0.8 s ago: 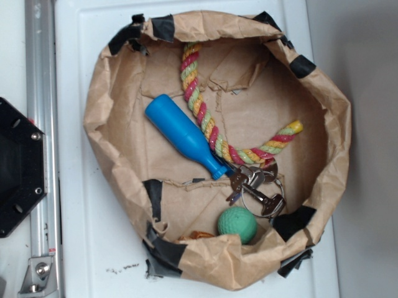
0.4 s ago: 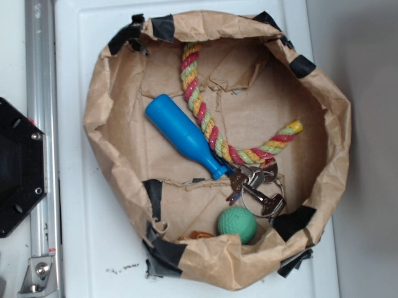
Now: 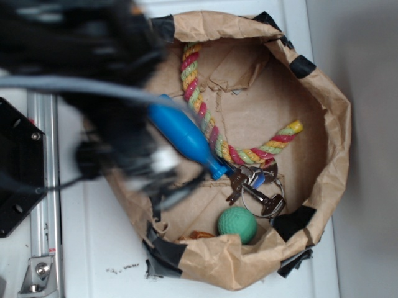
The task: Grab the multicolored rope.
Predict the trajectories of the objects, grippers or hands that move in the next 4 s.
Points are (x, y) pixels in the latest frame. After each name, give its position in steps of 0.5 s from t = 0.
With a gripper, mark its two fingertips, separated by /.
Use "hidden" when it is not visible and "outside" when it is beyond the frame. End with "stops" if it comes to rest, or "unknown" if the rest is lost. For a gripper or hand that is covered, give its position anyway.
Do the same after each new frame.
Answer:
multicolored rope: (219, 124) (219, 124) (219, 124) (219, 124) (219, 124) (225, 125) (230, 128) (227, 140) (224, 145)
blue plastic bottle: (183, 134) (183, 134) (183, 134) (183, 134) (183, 134) (181, 135) (178, 138) (164, 151) (175, 143)
black robot gripper: (127, 177)/(165, 155) (154, 118)/(195, 105) (162, 78)/(206, 71) (165, 69)/(212, 59) (169, 64)/(213, 55) (190, 65)/(217, 63) (203, 70)/(220, 71) (205, 90)/(222, 96) (215, 95)/(231, 105)

